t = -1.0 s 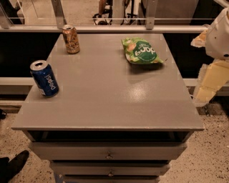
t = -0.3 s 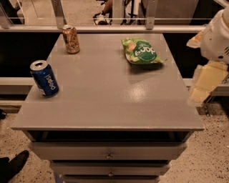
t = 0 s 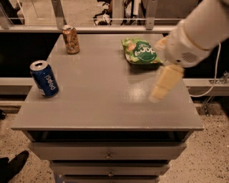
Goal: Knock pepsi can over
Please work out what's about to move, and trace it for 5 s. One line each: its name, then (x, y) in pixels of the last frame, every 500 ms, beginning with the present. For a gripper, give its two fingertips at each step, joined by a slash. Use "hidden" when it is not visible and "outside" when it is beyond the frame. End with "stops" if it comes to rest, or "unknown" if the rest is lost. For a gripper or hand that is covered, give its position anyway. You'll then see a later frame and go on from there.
blue pepsi can: (45, 79) (45, 79) (45, 79) (45, 79) (45, 79) (45, 79) (48, 77) (55, 73) (67, 63) (87, 56) (102, 63)
robot gripper with yellow fingers: (153, 99)/(154, 47) (136, 95)/(137, 45) (116, 89)/(122, 40) (78, 79)/(93, 35) (46, 77)/(66, 38) (32, 85)/(53, 48) (32, 85)/(48, 57) (40, 78)/(50, 59) (53, 66)/(63, 48) (73, 61)/(80, 43) (92, 71)/(94, 54)

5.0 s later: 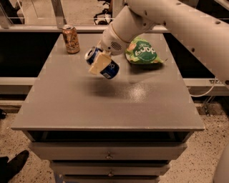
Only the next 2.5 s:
blue pepsi can: (102, 63) (101, 71) (97, 73) (87, 75) (82, 72) (82, 69)
robot gripper with yellow fingers: (92, 71)/(94, 54) (92, 81)/(94, 62) (89, 85)/(91, 65) (85, 88)/(89, 60) (90, 92)/(96, 55) (96, 94)/(102, 54)

